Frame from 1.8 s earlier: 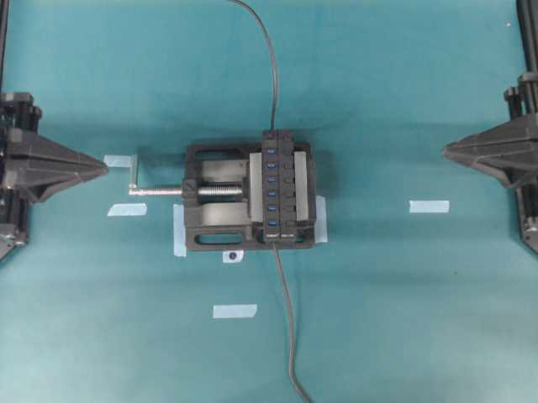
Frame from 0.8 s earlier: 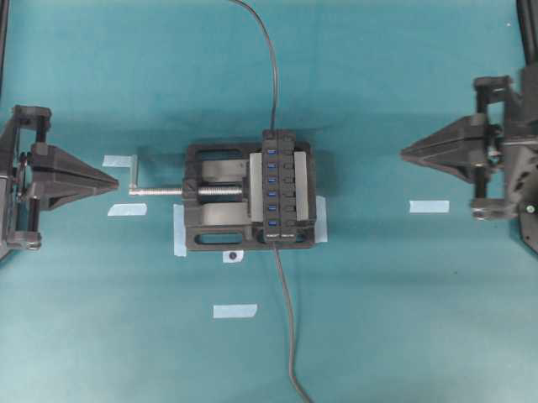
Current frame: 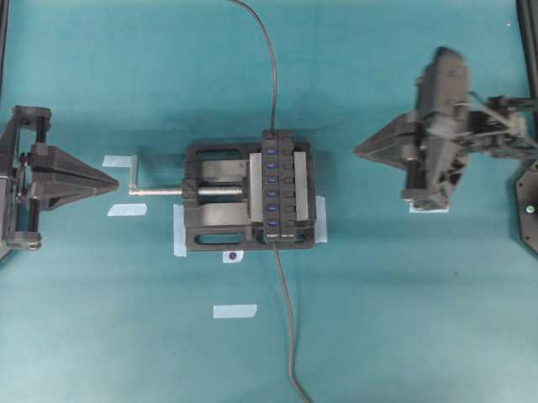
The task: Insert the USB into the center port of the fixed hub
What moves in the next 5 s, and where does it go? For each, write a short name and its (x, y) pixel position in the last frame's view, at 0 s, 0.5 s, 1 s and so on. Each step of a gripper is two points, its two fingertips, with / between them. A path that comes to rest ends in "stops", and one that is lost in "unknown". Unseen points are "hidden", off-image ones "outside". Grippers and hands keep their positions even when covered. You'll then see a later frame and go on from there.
robot's right gripper: (357, 149)/(357, 149) (327, 150)/(327, 150) (309, 143)/(309, 143) (291, 134)/(291, 134) (289, 134)/(289, 133) (284, 142)/(287, 120) (272, 152)/(278, 107) (264, 146)/(271, 102) (265, 144)/(271, 105) (268, 133)/(269, 124) (267, 133)/(269, 126)

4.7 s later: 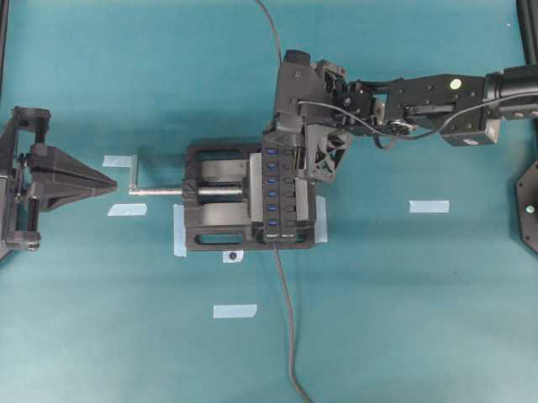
robot's right gripper: (268, 133)/(269, 126) (267, 133)/(268, 125) (265, 135)/(266, 127) (262, 134)/(263, 126) (261, 135)/(262, 127) (264, 139)/(265, 131) (263, 148)/(264, 140) (265, 158)/(265, 150) (265, 168)/(265, 161) (265, 174)/(266, 166) (267, 176)/(268, 169)

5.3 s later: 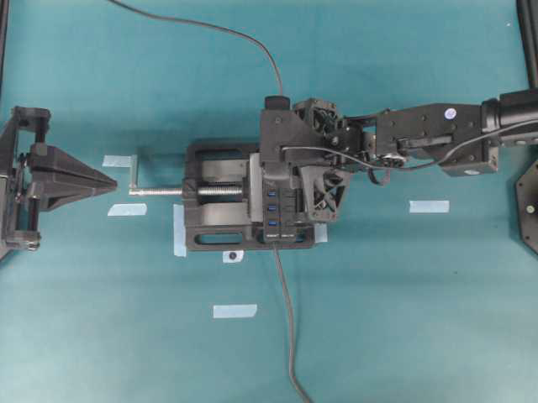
robot's right gripper: (268, 177)/(268, 169) (269, 177)/(269, 170) (268, 178)/(269, 171) (270, 179)/(271, 171) (273, 180)/(273, 172) (274, 181)/(275, 174) (275, 182)/(275, 175) (275, 182)/(276, 175) (276, 187)/(277, 172) (275, 200)/(278, 161) (276, 200)/(279, 155)

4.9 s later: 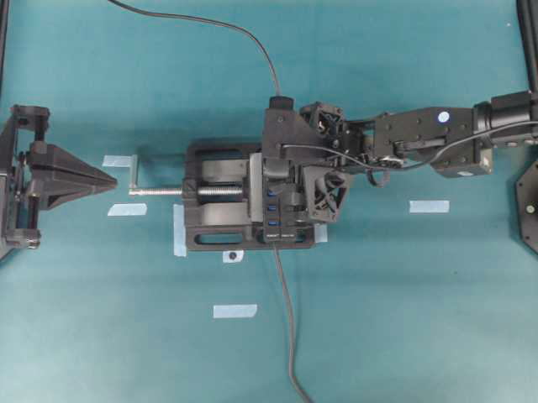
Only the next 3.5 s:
robot's right gripper: (275, 200)/(279, 155) (278, 200)/(281, 153) (289, 199)/(292, 151) (297, 196)/(301, 147) (310, 192)/(313, 142) (317, 187)/(320, 135) (321, 189)/(324, 137) (322, 189)/(325, 137)

